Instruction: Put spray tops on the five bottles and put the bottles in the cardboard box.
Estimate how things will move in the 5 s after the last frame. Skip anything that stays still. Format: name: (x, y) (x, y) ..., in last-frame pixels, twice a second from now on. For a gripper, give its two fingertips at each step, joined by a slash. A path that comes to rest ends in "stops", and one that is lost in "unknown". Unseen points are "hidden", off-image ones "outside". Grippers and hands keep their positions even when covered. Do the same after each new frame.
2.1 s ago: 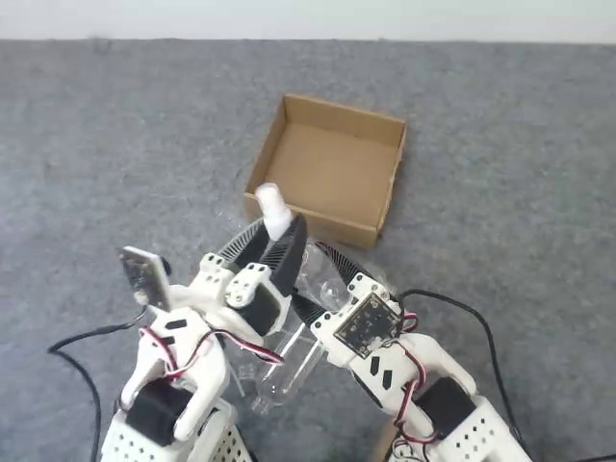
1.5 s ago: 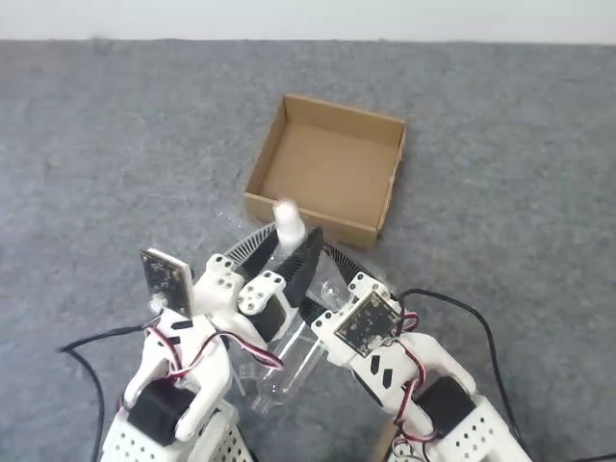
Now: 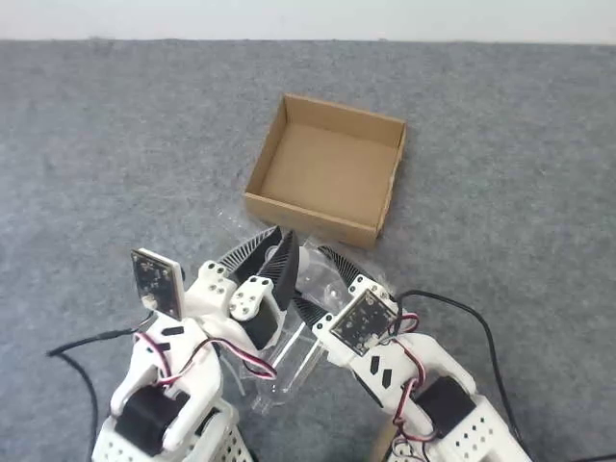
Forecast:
white spray top: (282, 260) (284, 259) (283, 265) (280, 267) (275, 264) (280, 263) (286, 268) (284, 267) (281, 265) (283, 257) (290, 245)
clear plastic bottle: (324, 287) (323, 288) (321, 291) (321, 290) (321, 288) (321, 288) (321, 289) (321, 289) (321, 289) (322, 283) (328, 272)
left gripper: (279, 226)/(293, 230) (282, 224)/(301, 231) (283, 233)/(327, 247) (273, 237)/(320, 250) (259, 231)/(308, 240) (270, 232)/(312, 242) (284, 234)/(307, 242) (277, 232)/(318, 243) (262, 226)/(320, 239) (245, 220)/(304, 228) (228, 221)/(280, 225)
right gripper: (287, 290)/(318, 246) (287, 291)/(318, 248) (287, 295)/(318, 252) (287, 295)/(317, 252) (287, 293)/(316, 250) (287, 293)/(316, 250) (287, 293)/(315, 251) (287, 294)/(316, 252) (287, 293)/(316, 253) (292, 287)/(324, 251) (301, 276)/(339, 245)

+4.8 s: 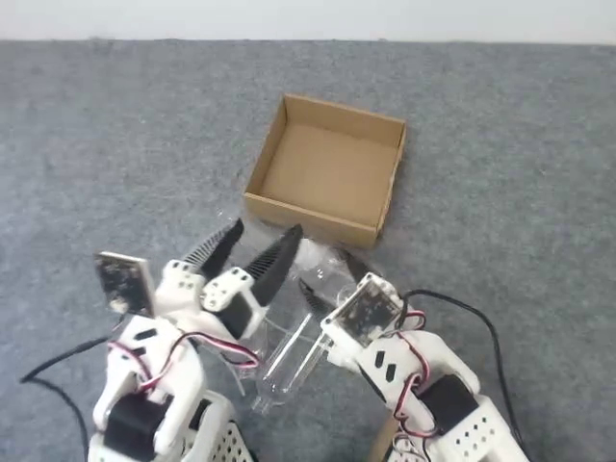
white spray top: (285, 247) (299, 241) (312, 234) (324, 225) (328, 204) (317, 172) (274, 122) (260, 94) (276, 66) (277, 71) (286, 80)
clear plastic bottle: (325, 273) (333, 270) (340, 266) (346, 259) (350, 235) (339, 202) (302, 162) (288, 133) (292, 110) (290, 114) (298, 120)
left gripper: (240, 218)/(299, 224) (210, 224)/(251, 227) (180, 229)/(202, 229) (156, 233)/(163, 231) stops
right gripper: (298, 278)/(336, 247) (304, 272)/(342, 242) (309, 266)/(349, 236) (313, 255)/(355, 225) (310, 225)/(356, 193) (297, 194)/(345, 161) (268, 159)/(310, 126) (256, 132)/(298, 107) (263, 101)/(305, 83) (264, 102)/(301, 86) (271, 105)/(308, 91)

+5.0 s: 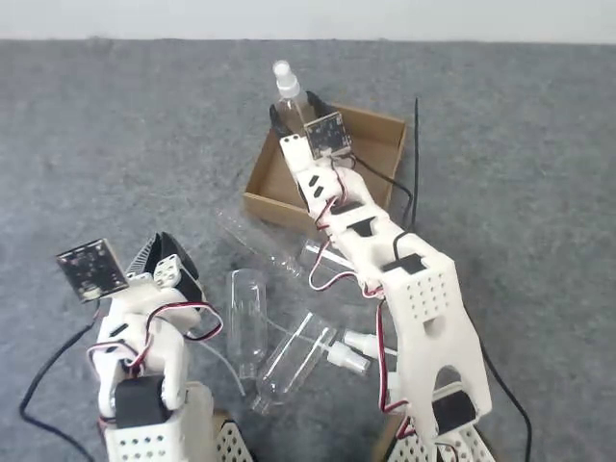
white spray top: (286, 80) (288, 79) (294, 75) (298, 76) stops
left gripper: (157, 233)/(164, 232) (157, 233)/(164, 232) (156, 234)/(162, 232) (158, 235)/(164, 234) (159, 235)/(165, 234) (159, 235)/(165, 234) (159, 235)/(165, 234) (149, 236)/(155, 235) (124, 240)/(130, 238) (107, 243)/(113, 240) (94, 248)/(100, 245)
right gripper: (271, 105)/(308, 91) (272, 103)/(309, 90) (278, 100)/(315, 86) (281, 105)/(329, 94) (281, 114)/(332, 102) (284, 126)/(335, 111) (294, 142)/(345, 127) (313, 173)/(363, 155) (335, 217)/(384, 192) (327, 281)/(365, 245) (310, 350)/(324, 298)

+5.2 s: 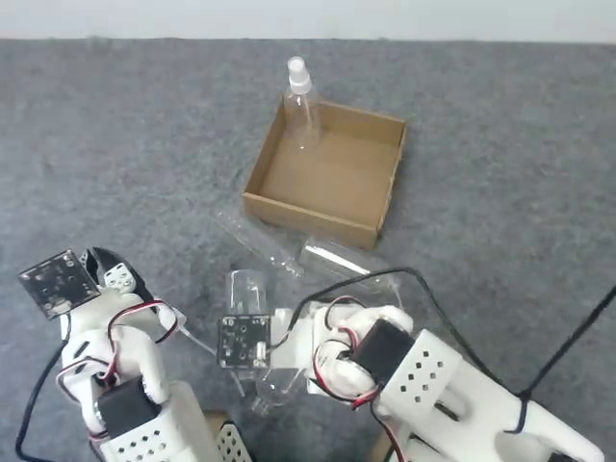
clear plastic bottle: (246, 322) (246, 322) (237, 321) stops
right gripper: (307, 375)/(308, 316) (304, 384)/(290, 319) (295, 373)/(291, 321) (307, 334)/(309, 284) (308, 325)/(314, 274) (309, 315)/(319, 265) (310, 309)/(322, 256) (305, 314)/(315, 261) (297, 321)/(303, 275) (294, 318)/(300, 277) (295, 311)/(312, 270)

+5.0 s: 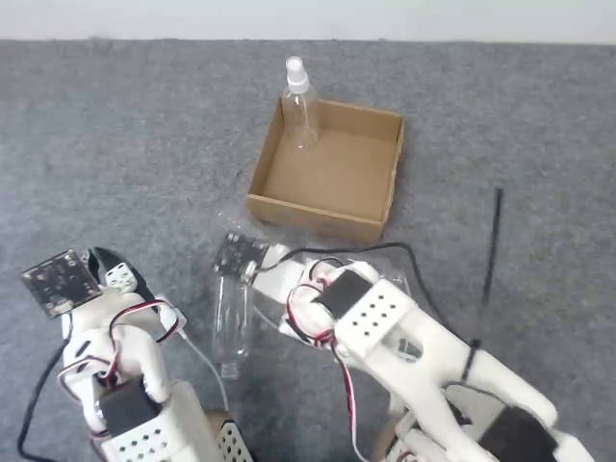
clear plastic bottle: hidden hidden (317, 283) (337, 257) (353, 244) stops
left gripper: (89, 250)/(95, 247) (100, 245)/(107, 243) (107, 243)/(114, 240) (107, 244)/(114, 242) (104, 248)/(111, 247) (103, 261)/(118, 259) (107, 280)/(137, 274) (108, 295)/(145, 284) (109, 297)/(148, 286) (118, 303)/(158, 291) (135, 311)/(174, 297)
right gripper: (295, 311)/(312, 270) (285, 309)/(314, 272) (286, 295)/(324, 262) (306, 262)/(348, 235) (322, 239)/(366, 216) stops

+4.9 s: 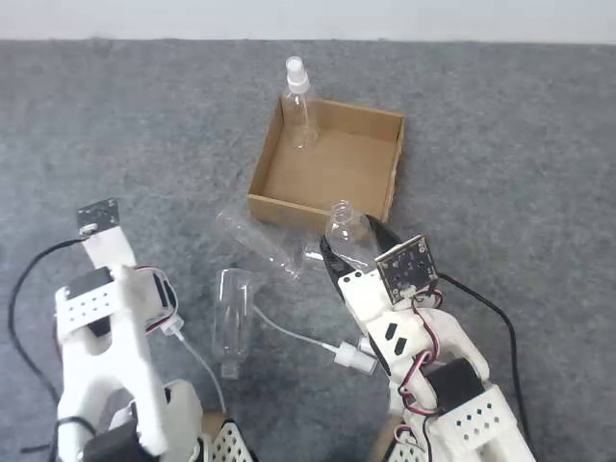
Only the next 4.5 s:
white spray top: (176, 330) (179, 328) (175, 329) (178, 329) (179, 328) (179, 328) (179, 328) (179, 328) (172, 333) (159, 326)
left gripper: (133, 312)/(171, 297) (145, 309)/(187, 297) (146, 307)/(187, 295) (140, 294)/(179, 281) (129, 271)/(168, 257) (125, 270)/(164, 255) (132, 296)/(173, 282) (143, 309)/(184, 295) (160, 308)/(183, 302) (148, 299)/(167, 294)

